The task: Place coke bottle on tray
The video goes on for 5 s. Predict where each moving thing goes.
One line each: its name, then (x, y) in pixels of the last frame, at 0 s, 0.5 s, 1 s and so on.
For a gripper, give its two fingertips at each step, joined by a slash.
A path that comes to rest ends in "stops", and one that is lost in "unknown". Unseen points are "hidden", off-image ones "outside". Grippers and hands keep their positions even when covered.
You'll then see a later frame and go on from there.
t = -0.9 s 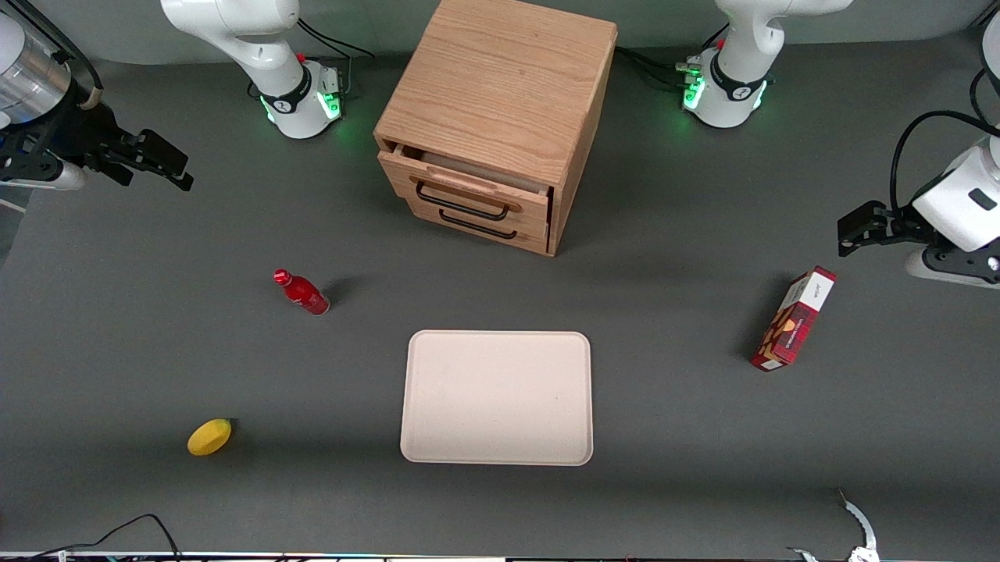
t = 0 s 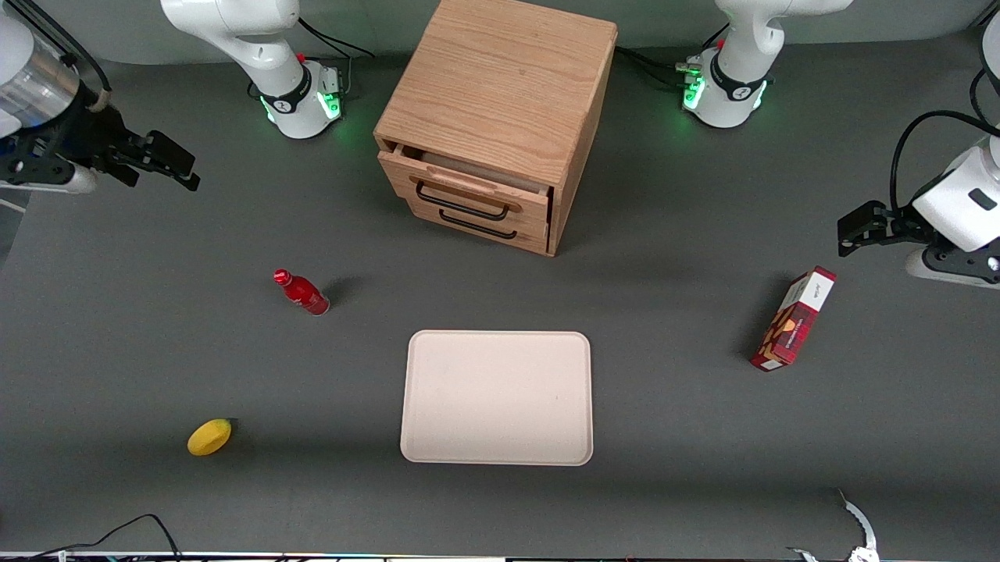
red coke bottle: (303, 293) (303, 293) (303, 293) (304, 293) (305, 296) (275, 291) (292, 298) (369, 367) (412, 411) (424, 416) (427, 417)
gripper: (139, 182)/(195, 186) (215, 248)/(262, 252) (264, 277)/(305, 281) (276, 276)/(312, 279) (287, 278)/(301, 280) (256, 270)/(272, 271) (234, 255)/(253, 256) (366, 350)/(383, 356) (401, 395)/(415, 401) (395, 392)/(424, 405) (369, 369)/(415, 388)

